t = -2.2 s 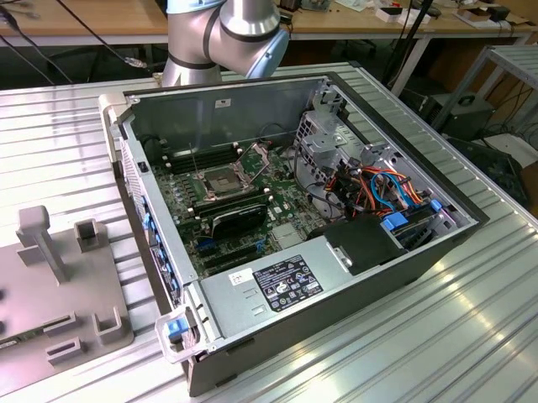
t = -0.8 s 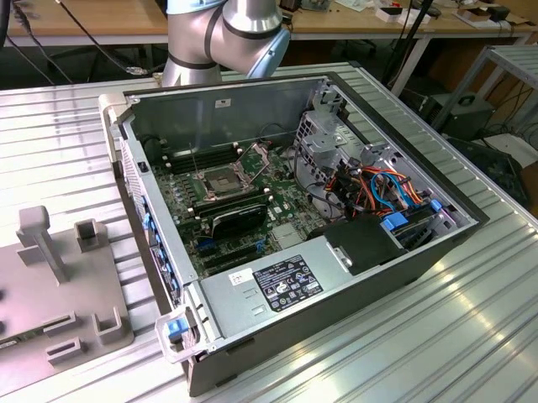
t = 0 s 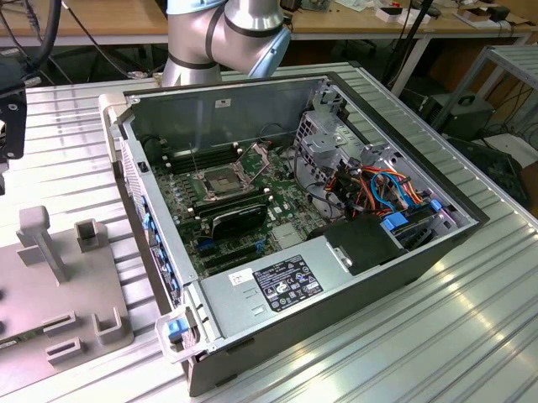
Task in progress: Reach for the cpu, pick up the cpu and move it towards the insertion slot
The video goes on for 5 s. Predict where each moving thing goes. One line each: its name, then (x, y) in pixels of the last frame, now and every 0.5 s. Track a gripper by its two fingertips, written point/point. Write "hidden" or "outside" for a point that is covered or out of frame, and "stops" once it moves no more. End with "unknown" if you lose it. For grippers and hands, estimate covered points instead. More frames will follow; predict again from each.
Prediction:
silver square CPU chip: hidden hidden (0, 187) (4, 185) (11, 183) (24, 180) (38, 178) (53, 175) (67, 172) (83, 169) (101, 166)
black two-finger gripper: (0, 205)/(1, 192) (0, 203)/(10, 191) (0, 201)/(20, 189) (0, 199)/(32, 187) (0, 196)/(45, 184) (1, 193)/(57, 182) (8, 191)/(70, 179) (22, 188)/(84, 177) (37, 186)/(98, 174) (54, 183)/(112, 172) (73, 179)/(129, 169)

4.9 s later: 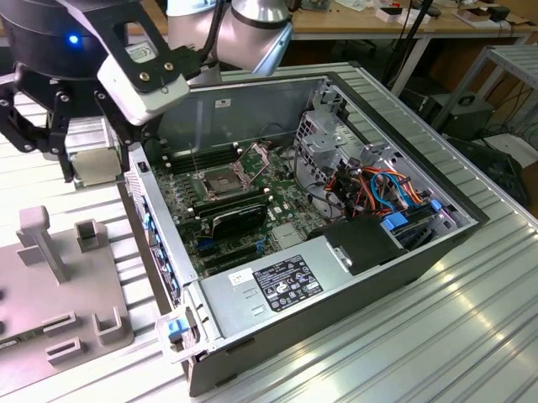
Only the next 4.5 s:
silver square CPU chip: (97, 167) (114, 164) (130, 161) (144, 159) (158, 157) (172, 155) (186, 153) (200, 151) (213, 150) (224, 149)
black two-finger gripper: (69, 180)/(125, 170) (87, 177)/(142, 166) (104, 173)/(157, 163) (119, 171)/(170, 160) (133, 168)/(183, 158) (148, 165)/(196, 155) (163, 163)/(209, 154) (178, 161)/(222, 152) (192, 159)/(235, 151) (204, 158)/(245, 150)

